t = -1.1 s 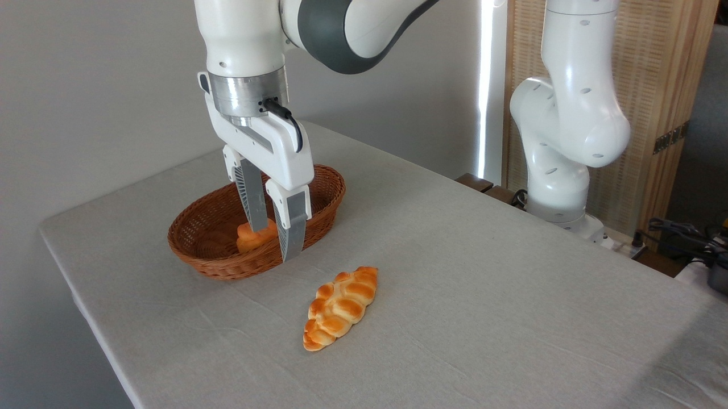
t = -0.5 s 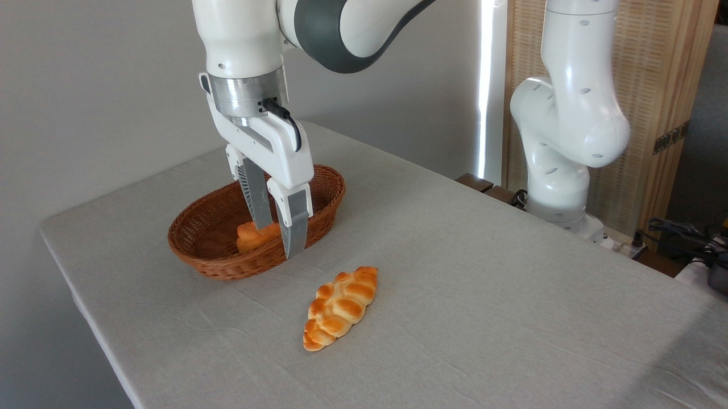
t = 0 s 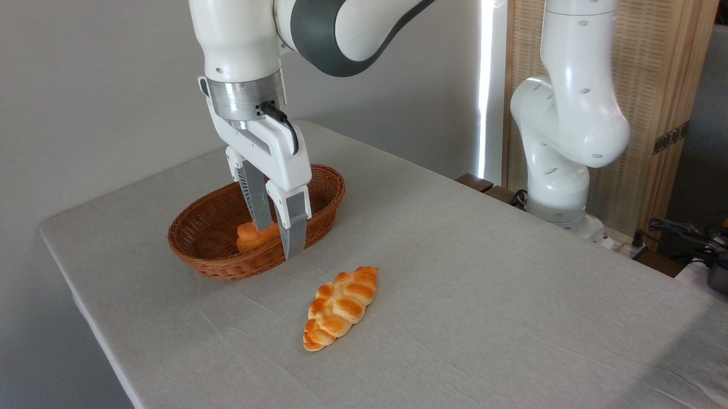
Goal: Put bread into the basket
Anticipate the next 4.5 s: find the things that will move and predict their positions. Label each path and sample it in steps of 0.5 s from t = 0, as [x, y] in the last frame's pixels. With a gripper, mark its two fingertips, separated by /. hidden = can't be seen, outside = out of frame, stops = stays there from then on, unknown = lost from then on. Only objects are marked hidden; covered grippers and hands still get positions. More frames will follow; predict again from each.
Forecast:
braided bread loaf: [340, 307] [340, 307] [340, 307] [339, 307] [337, 303] [325, 294] [299, 276] [253, 208] [260, 209] [255, 215]
robot gripper: [262, 232]/[287, 261] [262, 232]/[287, 261] [297, 267]/[337, 294] [322, 294]/[357, 318] [322, 296]/[349, 315] [312, 289]/[333, 304] [286, 266]/[306, 282] [245, 203]/[255, 216] [254, 204]/[263, 218] [249, 200]/[265, 226]

